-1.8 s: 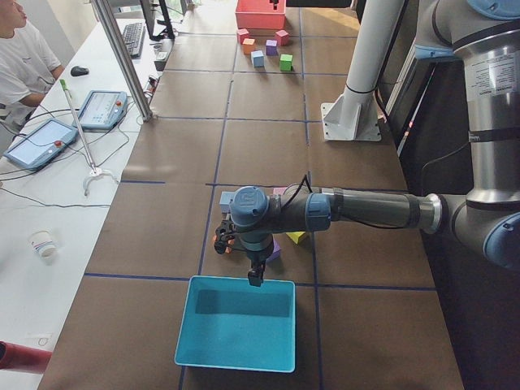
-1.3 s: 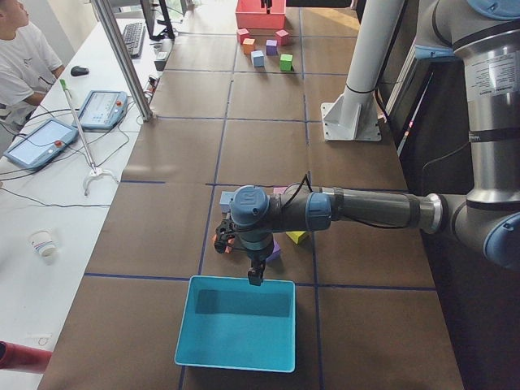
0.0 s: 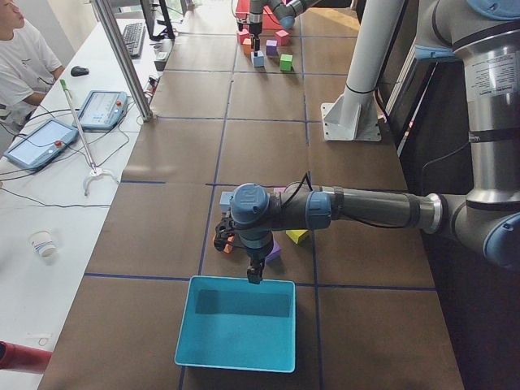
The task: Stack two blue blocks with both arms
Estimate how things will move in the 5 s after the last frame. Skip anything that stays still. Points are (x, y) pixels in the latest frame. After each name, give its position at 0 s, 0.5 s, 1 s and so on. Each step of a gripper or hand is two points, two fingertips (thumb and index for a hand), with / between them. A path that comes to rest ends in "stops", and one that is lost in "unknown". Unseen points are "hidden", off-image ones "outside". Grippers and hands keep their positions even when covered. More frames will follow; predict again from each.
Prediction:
light blue block: (258, 58) (258, 58) (255, 62) (247, 78) (249, 107) (253, 113) (255, 117) stops
robot's left gripper: (260, 278)/(267, 250) (260, 279)/(267, 250) (260, 279)/(267, 250) (260, 279)/(267, 250) (260, 279)/(267, 250) (260, 279)/(267, 250) (258, 277)/(266, 249) (244, 268)/(254, 241) (221, 246)/(229, 220) (222, 217)/(229, 193) (232, 206)/(237, 186)
robot's right gripper: (255, 56)/(252, 49) (257, 62)/(255, 55) (256, 63)/(254, 59) (245, 79)/(245, 74) (248, 110)/(249, 104) (253, 119)/(255, 113) (247, 115)/(250, 104) (226, 78)/(227, 69) (229, 29)/(226, 23) (261, 6)/(257, 0) (270, 4)/outside

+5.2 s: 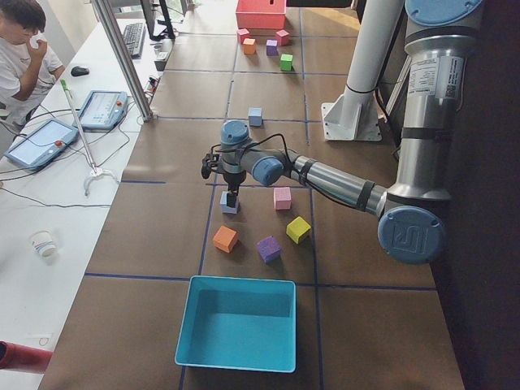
light blue block: (229, 202) (229, 202) (230, 201) (231, 200) (232, 165) (236, 129) (250, 104) (252, 105) stops
hand on the left: (28, 43)/(37, 39) (32, 52)/(39, 48) (37, 55)/(42, 52) (42, 54)/(47, 53) (35, 43)/(44, 44) (28, 35)/(40, 35) (28, 37)/(36, 33) outside outside outside outside
robot's left gripper: (232, 209)/(236, 189) (226, 205)/(229, 186) (230, 208)/(234, 190) (230, 209)/(234, 192) (228, 187)/(230, 176) (237, 133)/(239, 125) (251, 111)/(252, 104) (256, 112)/(257, 105) (252, 113)/(254, 101) (238, 116)/(243, 103) (221, 156)/(231, 141)

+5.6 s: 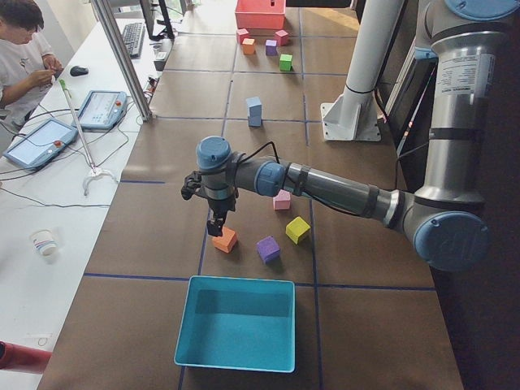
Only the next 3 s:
hand on the left: (50, 72)/(55, 71) (36, 53)/(42, 50) (23, 34)/(29, 28) (25, 36)/(31, 30) (29, 38)/(35, 33) (34, 42)/(40, 40) (38, 46)/(44, 46)
robot's left gripper: (221, 235)/(233, 212) (246, 278)/(253, 251) (256, 294)/(260, 265) stops

